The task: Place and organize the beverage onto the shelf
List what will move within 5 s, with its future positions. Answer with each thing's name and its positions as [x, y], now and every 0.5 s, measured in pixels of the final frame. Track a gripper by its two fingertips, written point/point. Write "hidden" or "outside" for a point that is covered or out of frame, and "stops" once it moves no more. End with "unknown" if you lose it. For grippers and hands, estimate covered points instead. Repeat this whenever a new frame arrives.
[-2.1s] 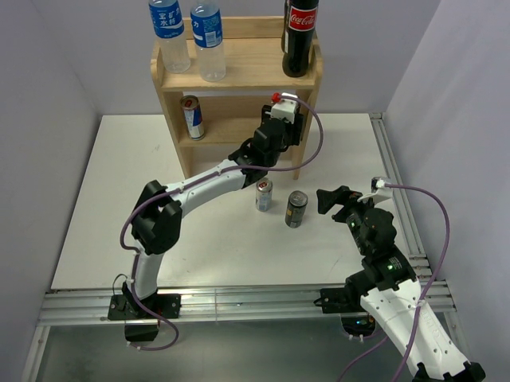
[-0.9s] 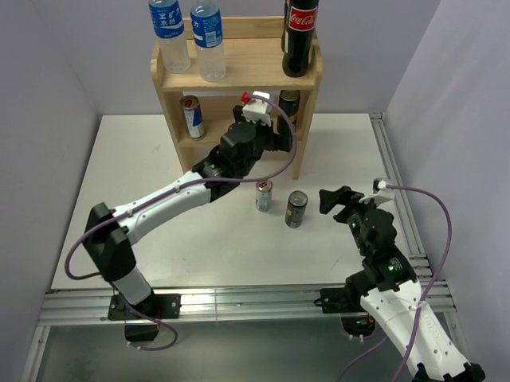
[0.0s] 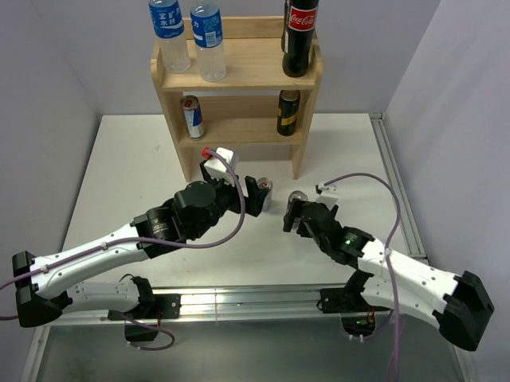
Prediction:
black and yellow can: [296, 209] [296, 209] [295, 207] [296, 188] hidden [263, 121] [262, 115] stops
robot's left gripper: [238, 177]/[267, 187] [226, 177]/[256, 186] [221, 179]/[250, 188] [192, 178]/[223, 181] [177, 180]/[208, 180] [173, 181]/[204, 181] stops
robot's right gripper: [286, 216]/[311, 220] [283, 207]/[308, 213] [286, 203]/[303, 207] [283, 159]/[302, 163] [260, 134]/[280, 135] [252, 124]/[272, 125] [252, 118]/[273, 119] [252, 110]/[272, 112] [252, 109]/[272, 111] [251, 111]/[273, 114] [248, 112]/[275, 115]

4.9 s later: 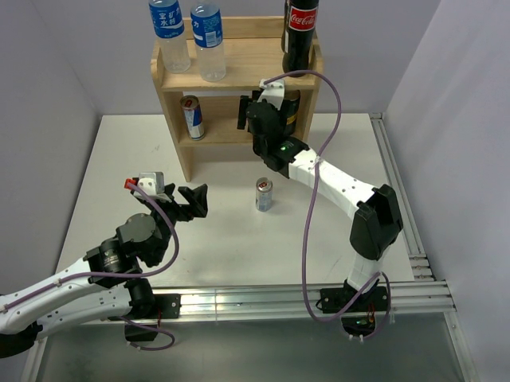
robot's left gripper: [174, 184]/[205, 184] [174, 184]/[205, 184] [175, 184]/[205, 184] [175, 184]/[206, 184] [177, 185]/[208, 185] [166, 174]/[196, 169] [164, 169]/[194, 163] [162, 169]/[192, 163] [155, 168]/[185, 160] stops
robot's right gripper: [248, 111]/[275, 114] [249, 114]/[275, 117] [255, 133]/[281, 137] [256, 148]/[282, 151] [252, 196]/[280, 194] [248, 204]/[275, 203] [257, 192]/[273, 192] [244, 174]/[261, 174] [221, 119]/[240, 119] [213, 128]/[232, 127] [210, 124]/[228, 123]

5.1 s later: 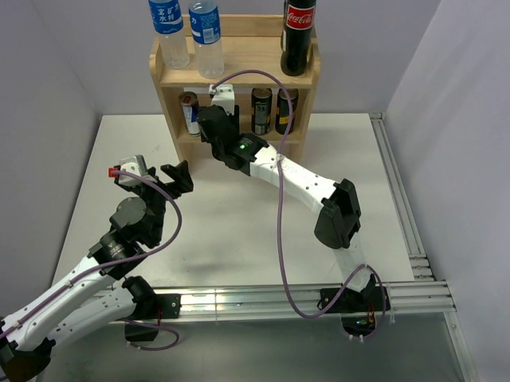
robot's right gripper: [210, 124]/[228, 123] [211, 120]/[229, 120] [209, 118]/[231, 118] [209, 118]/[231, 118] [208, 115]/[230, 116] [207, 118]/[229, 118] [209, 124]/[232, 124] [211, 132]/[235, 131] [216, 149]/[240, 146] [290, 160]/[321, 162] [320, 166]/[350, 170]

